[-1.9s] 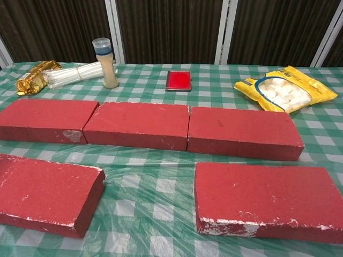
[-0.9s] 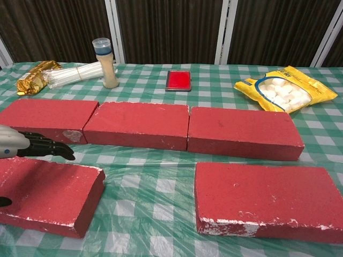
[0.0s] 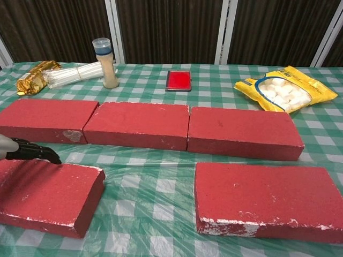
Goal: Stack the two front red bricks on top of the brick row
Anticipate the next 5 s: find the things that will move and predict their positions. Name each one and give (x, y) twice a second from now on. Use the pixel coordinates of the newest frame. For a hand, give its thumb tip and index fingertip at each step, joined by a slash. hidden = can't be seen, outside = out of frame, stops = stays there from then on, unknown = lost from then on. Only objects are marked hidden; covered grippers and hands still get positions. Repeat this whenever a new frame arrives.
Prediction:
red brick with chipped edges: (26, 193) (26, 192) (28, 193) (28, 193) (28, 193) (29, 191) (29, 190) (29, 190) (29, 189) (33, 163) (51, 126)
left robot hand: (0, 207)/(61, 163) (0, 211)/(61, 167) (0, 213)/(62, 167) (0, 213)/(63, 167) (0, 214)/(64, 167) (1, 214)/(65, 166) (2, 214)/(66, 165) (4, 215)/(67, 165) (3, 214)/(65, 164) (9, 188)/(66, 135) (32, 150)/(79, 97)

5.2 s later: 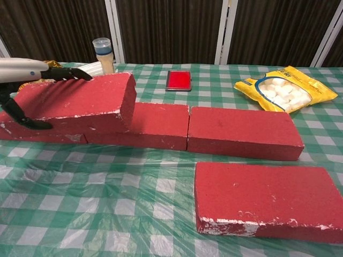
red brick with chipped edges: (69, 106) (91, 97) (96, 104) (95, 108) (95, 107) (93, 108) stops
left robot hand: (53, 127)/(92, 79) (78, 112)/(111, 75) (84, 118)/(118, 83) (82, 121)/(116, 87) (82, 120)/(116, 86) (80, 121)/(114, 87) (78, 122)/(112, 88) (78, 120)/(112, 86) (78, 119)/(110, 87) (77, 118)/(111, 84) (55, 118)/(89, 81)

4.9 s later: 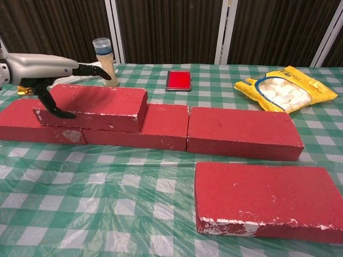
red brick with white worn patch: (271, 200) (271, 200) (271, 200) (270, 199) (270, 198) (272, 191) (263, 121) (228, 84) (221, 106) (214, 107) (207, 110)
left robot hand: (76, 117)/(111, 79) (0, 120)/(28, 87) (0, 131)/(6, 96) (0, 131)/(7, 95) (0, 132)/(8, 96) (0, 131)/(8, 95) (0, 127)/(3, 91) outside outside (0, 128)/(3, 93) (0, 130)/(4, 94)
right robot hand: outside outside (327, 241)/(282, 154) (295, 235)/(260, 159) (284, 231)/(254, 163) (285, 224)/(256, 157) (276, 150)/(251, 89) (237, 101)/(219, 59) (229, 122)/(213, 85) (221, 123)/(207, 86) (214, 126)/(202, 89)

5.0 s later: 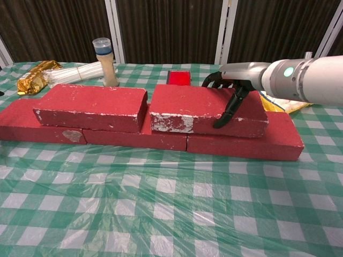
red brick with white worn patch: (207, 110) (202, 112) (201, 115) (197, 114) (198, 114) (198, 114) (198, 114) (197, 114) (193, 114) stops
right robot hand: (214, 126)/(202, 89) (209, 128)/(197, 90) (207, 131)/(196, 88) (203, 130)/(193, 86) (209, 128)/(197, 84) (234, 111)/(218, 62) (289, 132)/(265, 78) (285, 147)/(260, 93) (282, 150)/(254, 96) (293, 148)/(261, 95) outside

